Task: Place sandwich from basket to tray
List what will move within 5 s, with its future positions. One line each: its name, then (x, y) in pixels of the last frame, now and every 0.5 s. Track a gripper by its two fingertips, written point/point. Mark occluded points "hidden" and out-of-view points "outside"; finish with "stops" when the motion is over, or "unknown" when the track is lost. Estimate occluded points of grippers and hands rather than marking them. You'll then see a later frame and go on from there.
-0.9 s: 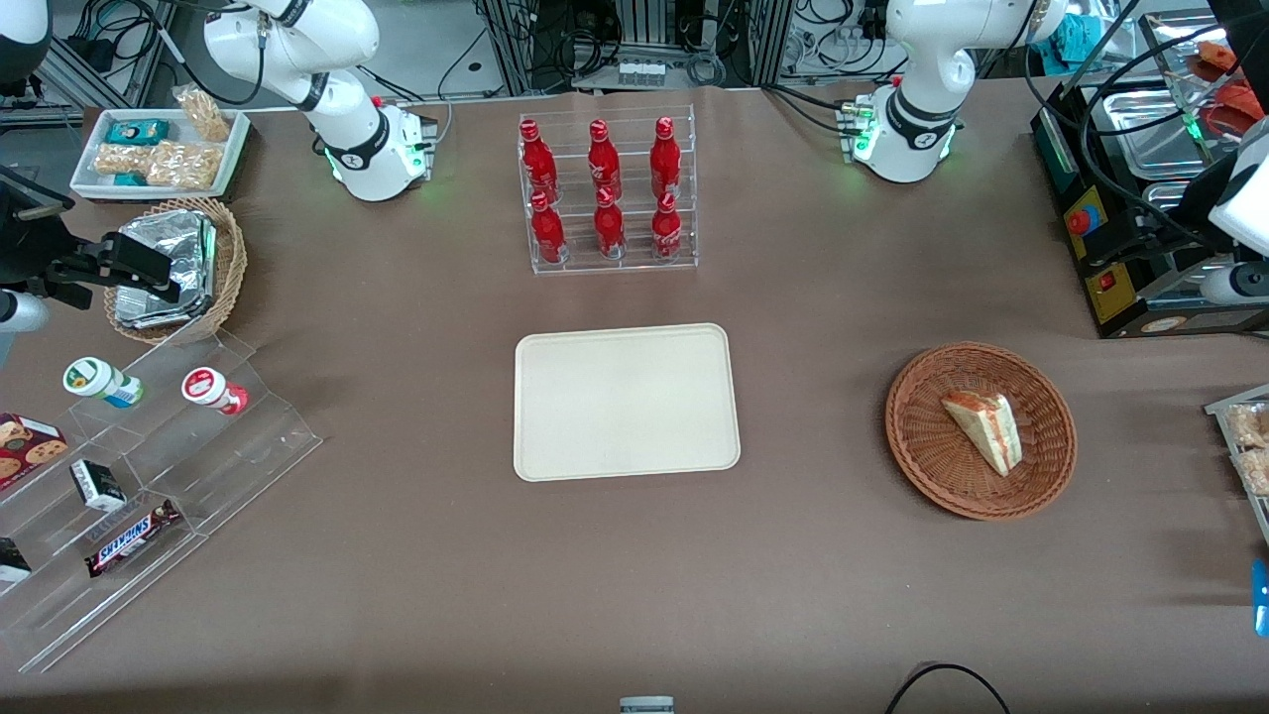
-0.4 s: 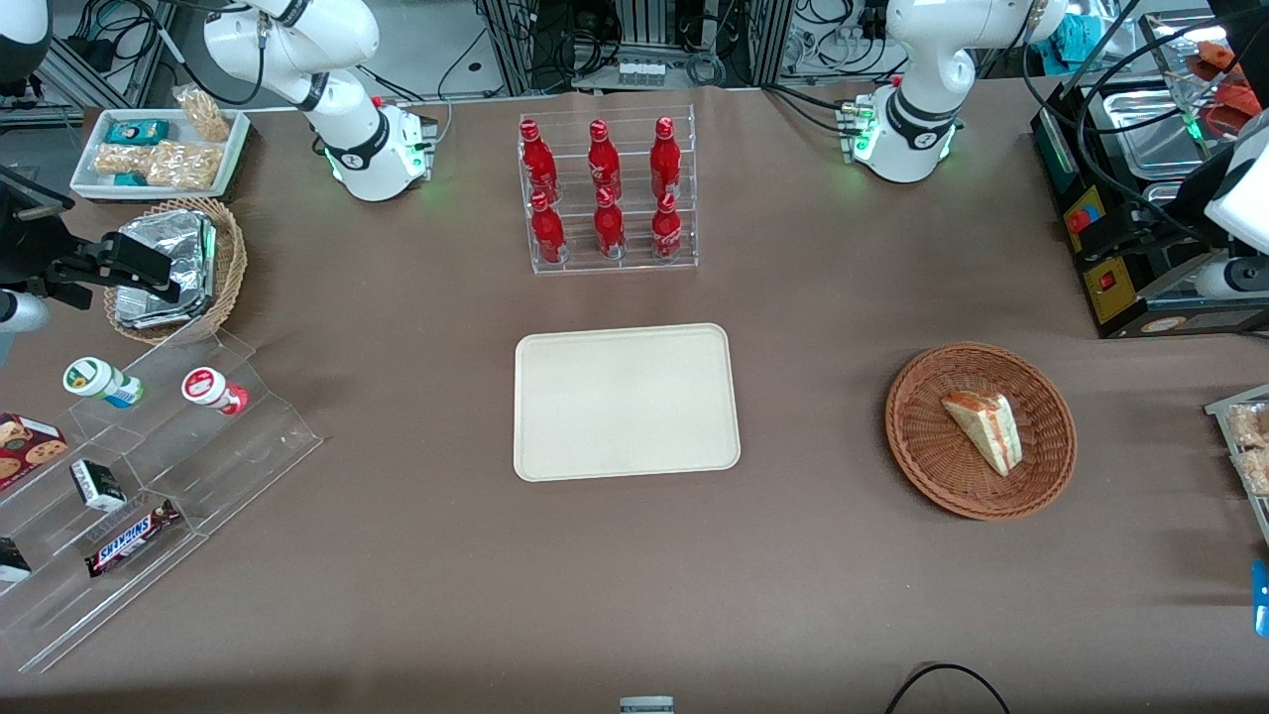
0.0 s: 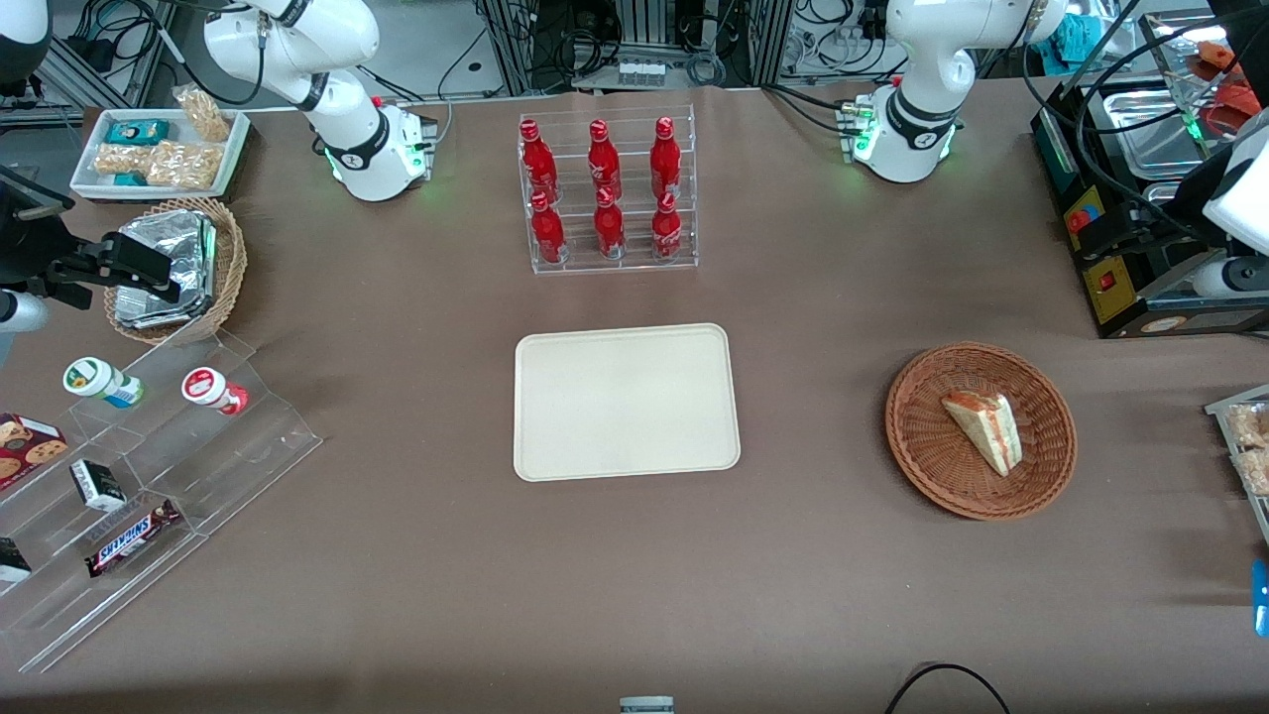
triangular sandwich: (986, 428) (986, 428) (986, 428) (986, 428) (986, 428) (990, 426) (903, 419) (780, 410) (673, 403) (616, 398) (614, 396)
gripper: (1080, 263)/(1164, 257) (1050, 291)/(1126, 285) (1001, 380)/(1063, 373) (1004, 410)/(1051, 382) (972, 432)/(1007, 395) (974, 422)/(993, 403) (963, 393)/(972, 389) (794, 364)/(803, 364) (663, 367)/(672, 365) (611, 363)/(618, 362) (602, 370)/(621, 368)

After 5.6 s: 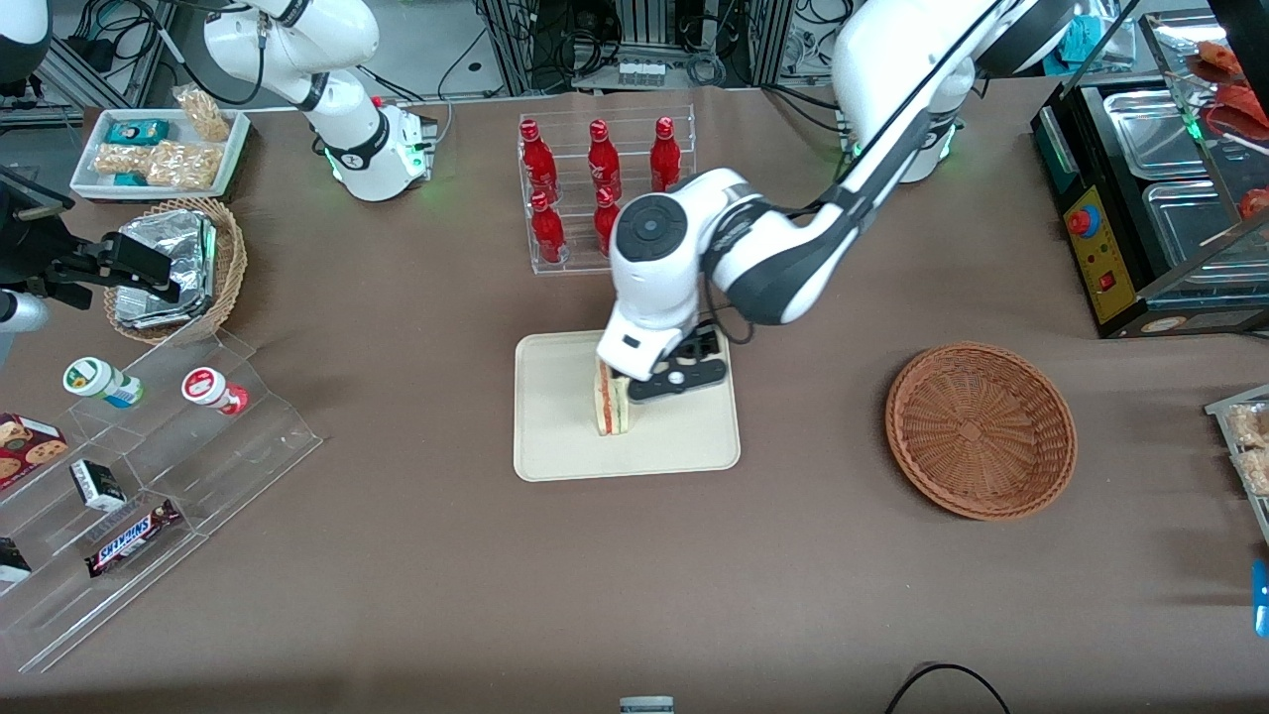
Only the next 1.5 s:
gripper: (636, 379)/(694, 365) (764, 393)/(824, 374) (880, 342)/(948, 330) (1020, 286)/(1101, 280)

